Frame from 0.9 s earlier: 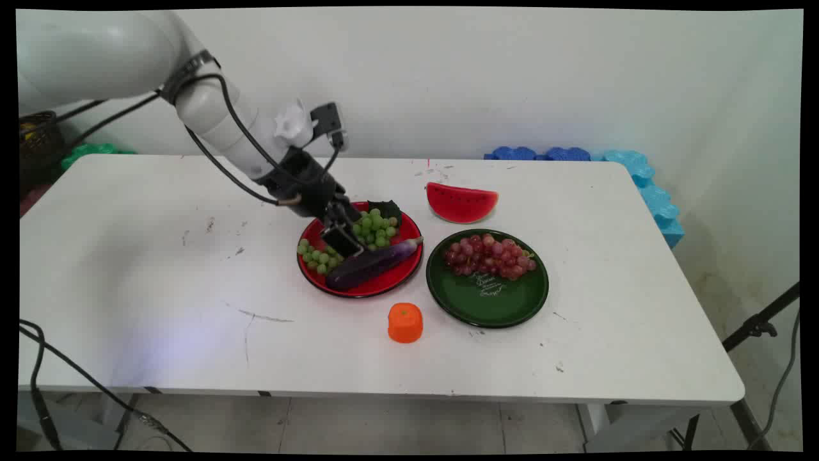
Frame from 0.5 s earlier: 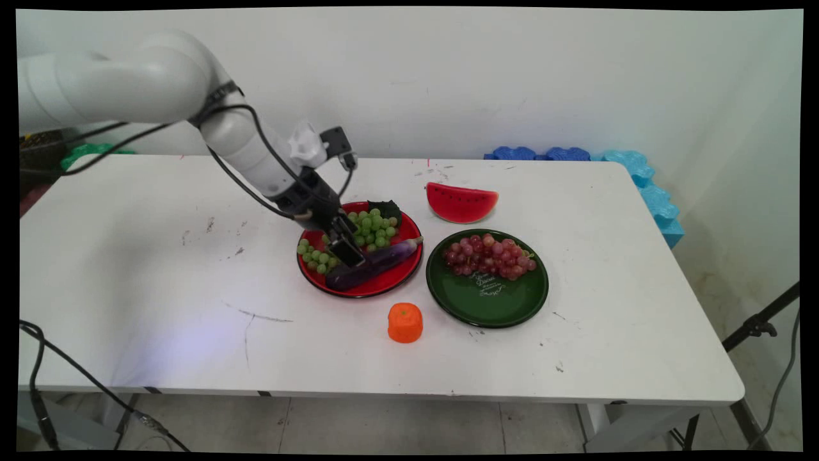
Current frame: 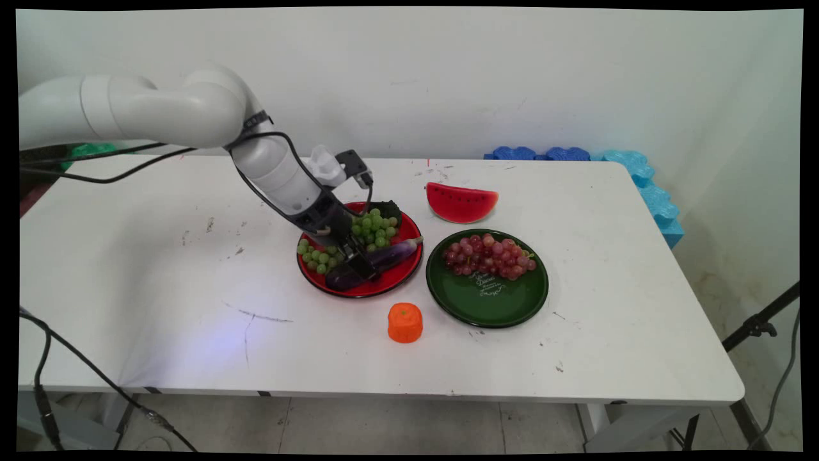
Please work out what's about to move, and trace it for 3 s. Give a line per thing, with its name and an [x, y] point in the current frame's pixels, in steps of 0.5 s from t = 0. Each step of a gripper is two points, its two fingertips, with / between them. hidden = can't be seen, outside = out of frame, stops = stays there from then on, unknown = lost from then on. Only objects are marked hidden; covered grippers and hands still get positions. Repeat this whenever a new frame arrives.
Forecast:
purple eggplant: [372, 264] [374, 265] [381, 255] [392, 226] [404, 254] [416, 287] [429, 319]
robot gripper: [376, 279]/[362, 251] [375, 279]/[367, 258] [383, 269]/[375, 248] [391, 239]/[383, 220] [403, 269]/[395, 247] [415, 304]/[406, 279] [427, 338]/[417, 311]

